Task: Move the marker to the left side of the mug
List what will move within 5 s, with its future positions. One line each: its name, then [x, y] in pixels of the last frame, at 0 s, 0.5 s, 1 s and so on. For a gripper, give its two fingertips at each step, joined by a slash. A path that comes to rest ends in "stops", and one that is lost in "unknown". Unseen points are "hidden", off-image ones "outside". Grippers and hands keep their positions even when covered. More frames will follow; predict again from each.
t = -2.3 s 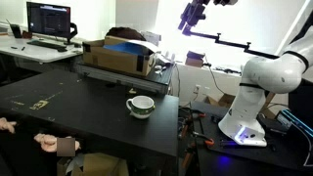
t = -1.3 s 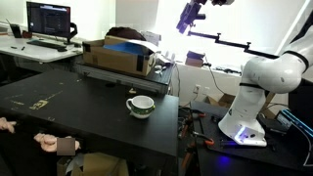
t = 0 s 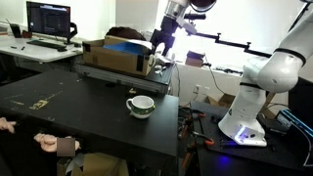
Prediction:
gripper: [163, 55]/[152, 54] [166, 68]/[153, 66] [168, 73]/[155, 72] [166, 76]/[153, 76] [165, 76]/[152, 76] [161, 77]/[148, 78] [160, 82]/[148, 83] [155, 83]/[144, 86] [152, 91]/[142, 94] [150, 95]/[140, 97] [150, 99]/[139, 101]

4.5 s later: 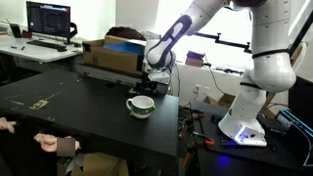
yellow marker: [151, 104] [151, 104] [151, 104] hidden hidden [152, 88] [150, 83] [148, 82] [147, 85] [146, 87] [143, 91]
gripper: [150, 95]/[140, 97] [150, 99]/[139, 101] [147, 101]/[142, 102] [146, 100]/[144, 101] [150, 94]/[147, 94] [152, 86]/[150, 86] [150, 80]/[147, 80] [146, 79]/[144, 79] [144, 82]/[142, 83] [144, 85]/[143, 87] [139, 89]/[139, 92]

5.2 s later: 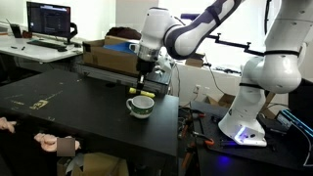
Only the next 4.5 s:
yellow marker: [142, 93] [142, 94] [142, 102] [141, 107] [138, 112] [135, 116] [132, 124] [131, 129] stops
gripper: [138, 92]/[137, 94] [138, 93]/[138, 95] [138, 102]/[138, 104] [138, 107]/[138, 109] [134, 110]/[134, 113] [130, 117]/[130, 120] [127, 113]/[127, 121] [130, 96]/[125, 106] [142, 83]/[134, 90] [153, 82]/[144, 88]

